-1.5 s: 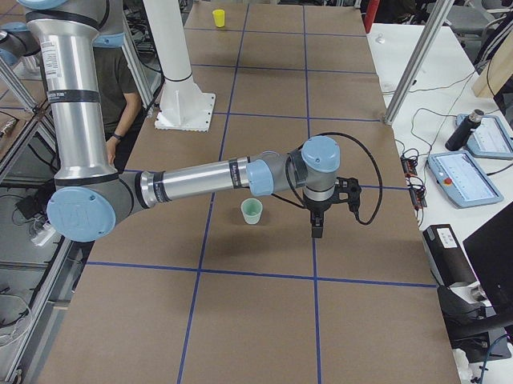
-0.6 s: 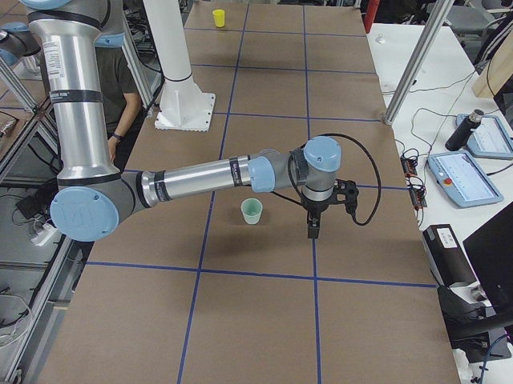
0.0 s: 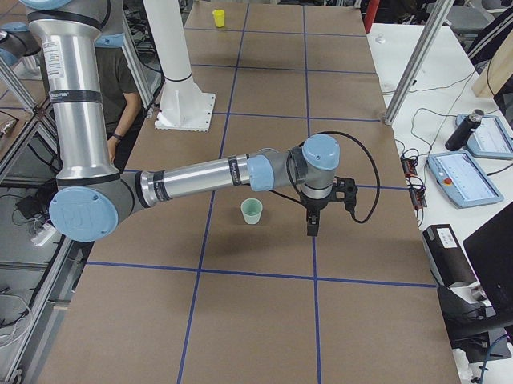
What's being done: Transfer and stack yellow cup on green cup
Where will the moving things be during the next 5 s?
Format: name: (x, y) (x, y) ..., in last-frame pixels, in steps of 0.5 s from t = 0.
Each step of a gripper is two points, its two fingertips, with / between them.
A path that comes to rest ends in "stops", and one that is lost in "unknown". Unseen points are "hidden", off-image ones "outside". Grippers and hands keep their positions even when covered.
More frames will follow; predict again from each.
robot's left gripper: outside outside outside/(276, 5) (273, 10)/(279, 16) (262, 9)/(270, 14) (255, 19)/(265, 25) (247, 18)/(259, 24) (239, 14)/(251, 19) (226, 13)/(239, 17) (217, 15)/(230, 17) (213, 16)/(226, 17)
robot's right gripper: (311, 207)/(311, 233) (310, 207)/(310, 233) (309, 208)/(308, 234) (308, 209)/(307, 235) (307, 208)/(307, 234) (307, 207)/(307, 232) (308, 202)/(309, 227) (307, 198)/(309, 222) (306, 193)/(308, 217) (304, 190)/(307, 214) (303, 188)/(308, 211)

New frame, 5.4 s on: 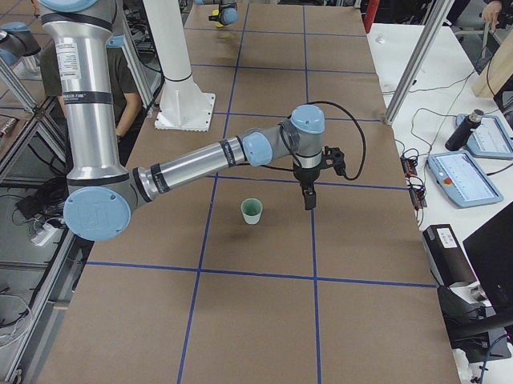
yellow cup: (219, 18) (219, 18) (219, 16) (218, 15) (219, 13) (228, 12) (237, 10) (253, 11) (282, 18) (311, 25) (322, 41)
robot's left gripper: (211, 17)/(224, 17) (211, 16)/(224, 16) (212, 17)/(224, 17) (212, 16)/(223, 16) (213, 13)/(222, 14) (217, 9)/(226, 11) (227, 7)/(236, 10) (247, 5)/(256, 9) (277, 8)/(286, 13) (305, 24)/(313, 29) (322, 40)/(328, 47)
robot's right gripper: (303, 187)/(309, 208) (304, 187)/(310, 208) (304, 183)/(310, 204) (303, 182)/(309, 202) (301, 182)/(308, 202) (300, 180)/(306, 201) (299, 177)/(305, 197) (298, 172)/(304, 192) (298, 164)/(305, 185) (299, 156)/(308, 177) (300, 154)/(308, 176)

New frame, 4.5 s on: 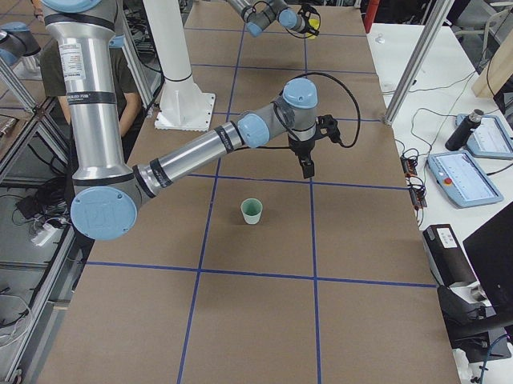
yellow cup: (313, 26) (322, 42) (332, 59) (333, 74) (325, 88) (309, 100) (300, 107) (298, 108) stops
robot's left gripper: (307, 26)/(316, 30) (323, 42)/(329, 49) (336, 61)/(338, 69) (334, 73)/(332, 83) (325, 90)/(319, 99) (312, 100)/(305, 108) (308, 101)/(298, 109) (305, 103)/(296, 111) stops
robot's right gripper: (299, 156)/(307, 177) (300, 155)/(308, 176) (302, 155)/(311, 176) (303, 154)/(313, 175) (313, 132)/(322, 153) (321, 109)/(326, 130) (320, 100)/(323, 120) (314, 100)/(318, 119) (310, 102)/(313, 121) (303, 98)/(305, 118) (300, 99)/(302, 116)

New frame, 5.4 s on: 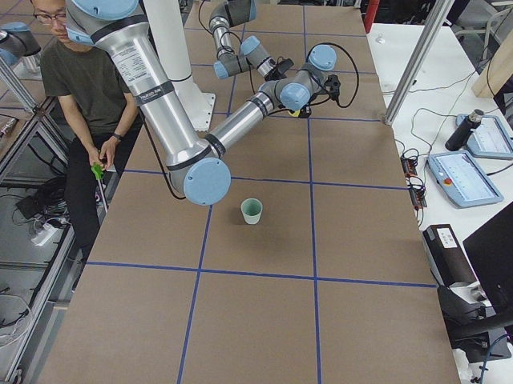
yellow cup: (295, 108) (295, 108) (295, 107) (297, 106) (300, 104) (303, 116) (294, 140) (274, 167) (258, 188) (257, 195) (255, 199)
robot's left gripper: (305, 102)/(295, 111) (305, 101)/(295, 110) (305, 101)/(295, 110) (304, 101)/(294, 110) (302, 98)/(288, 109) (305, 96)/(291, 107) (325, 84)/(314, 96) (338, 74)/(331, 85) (339, 65)/(334, 75) stops
robot's right gripper: (299, 101)/(301, 116) (298, 103)/(299, 112) (297, 103)/(297, 110) (297, 105)/(297, 107) (299, 104)/(299, 105) (308, 114)/(308, 115) (296, 148)/(296, 149) (269, 181)/(269, 182) (257, 195)/(257, 196) (257, 201)/(257, 202) (256, 202)/(256, 203)

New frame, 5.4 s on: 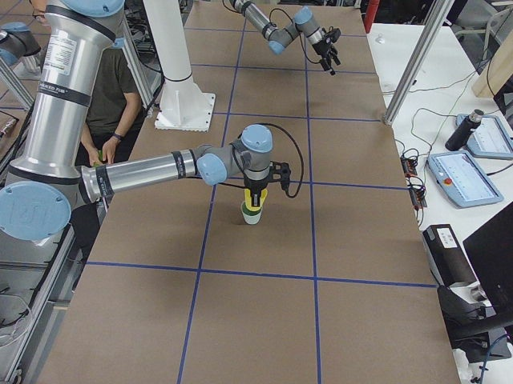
robot's left gripper: (339, 64)/(334, 73) (339, 64)/(334, 73) (339, 63)/(334, 73) (339, 63)/(334, 72) (339, 62)/(335, 71) (336, 49)/(332, 58) (330, 31)/(330, 41) (322, 13)/(323, 21) outside/(319, 1) outside outside
robot's right gripper: (256, 202)/(256, 203) (255, 203)/(255, 204) (255, 204)/(255, 205) (254, 203)/(254, 208) (256, 193)/(256, 211) (274, 184)/(275, 205) (299, 190)/(299, 213) (317, 199)/(316, 222) (331, 214)/(330, 238) (332, 229)/(331, 256) (318, 236)/(316, 263)

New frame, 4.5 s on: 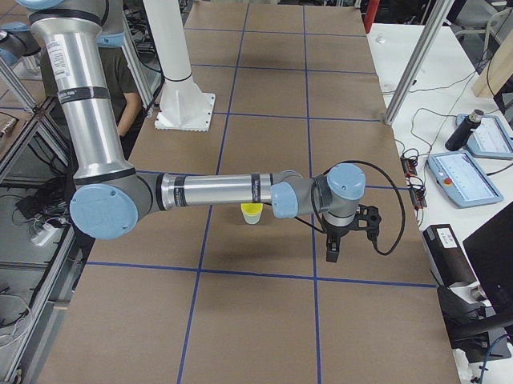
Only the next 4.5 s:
robot's right gripper: (331, 230)/(330, 257) (316, 236)/(315, 264) (309, 238)/(307, 266) (307, 236)/(304, 264) stops

